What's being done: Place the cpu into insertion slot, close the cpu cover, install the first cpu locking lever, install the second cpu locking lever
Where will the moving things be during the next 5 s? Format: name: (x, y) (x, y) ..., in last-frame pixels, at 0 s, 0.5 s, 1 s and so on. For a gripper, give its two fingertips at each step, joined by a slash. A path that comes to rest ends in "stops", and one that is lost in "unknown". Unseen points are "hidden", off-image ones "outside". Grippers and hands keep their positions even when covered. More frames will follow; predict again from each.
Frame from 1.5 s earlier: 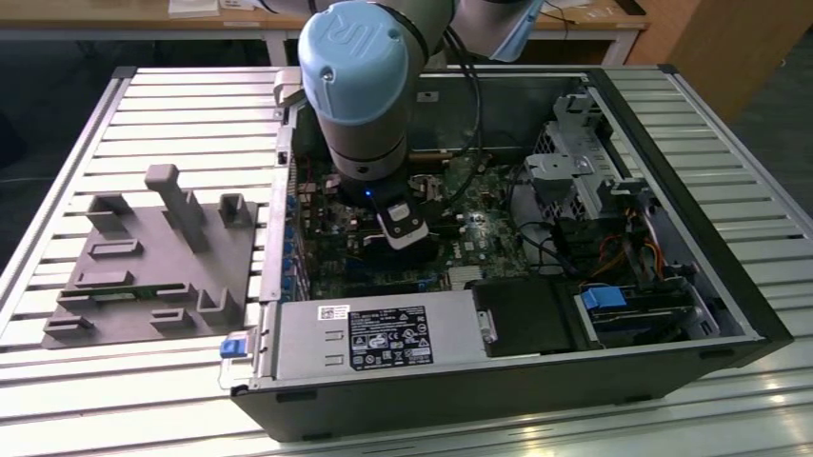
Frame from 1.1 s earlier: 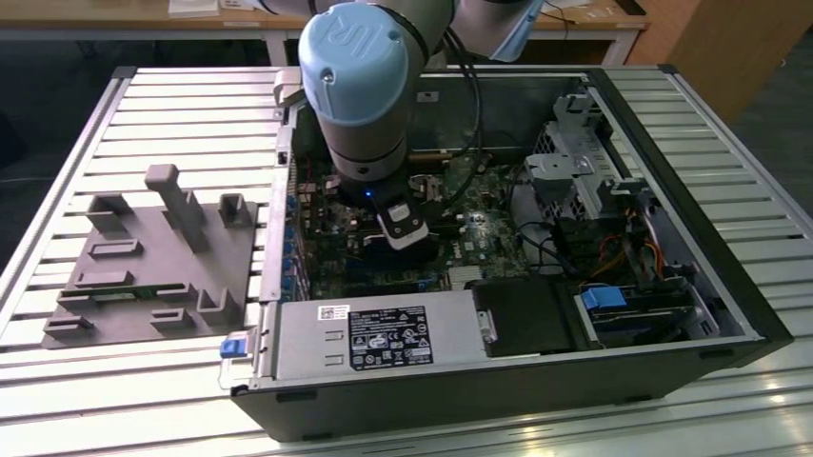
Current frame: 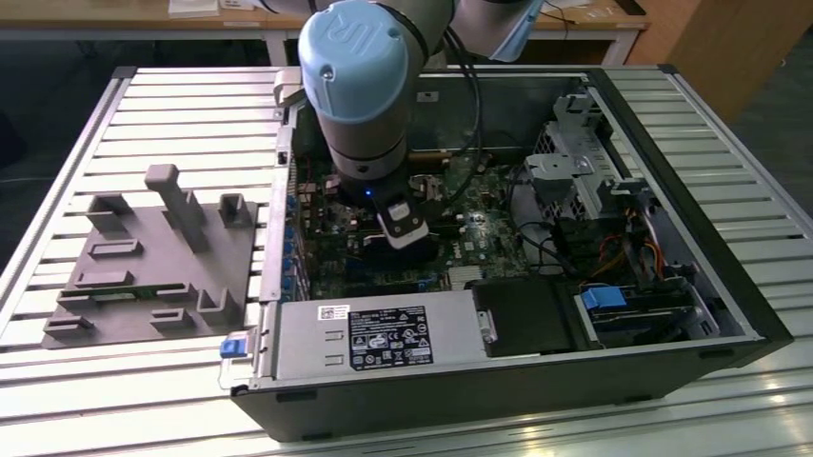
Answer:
gripper: (382, 220)/(382, 220) (382, 220)/(382, 220) (382, 219)/(382, 219) (382, 216)/(382, 216) (382, 214)/(382, 214) (382, 213)/(382, 213) (382, 213)/(382, 213) (382, 214)/(382, 214) (382, 211)/(382, 211) (382, 205)/(382, 205) (383, 203)/(383, 203)

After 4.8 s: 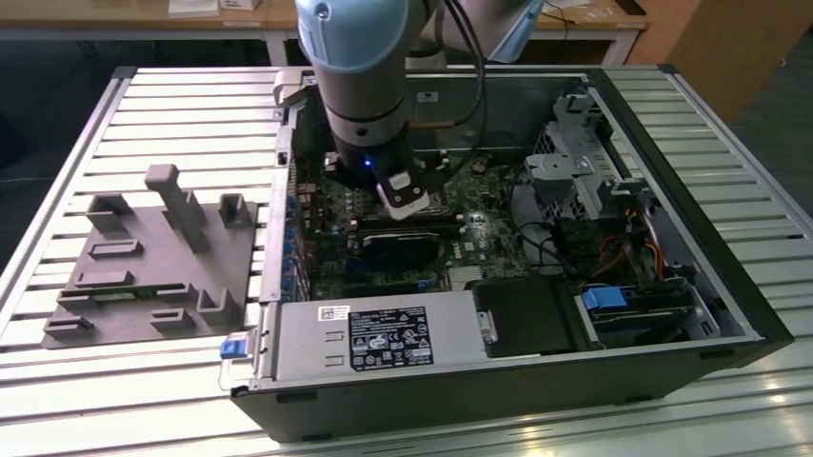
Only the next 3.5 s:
gripper: (382, 203)/(382, 203) (390, 203)/(389, 203) (400, 203)/(400, 203) (411, 202)/(411, 202) (415, 204)/(415, 204) (415, 202)/(415, 202) stops

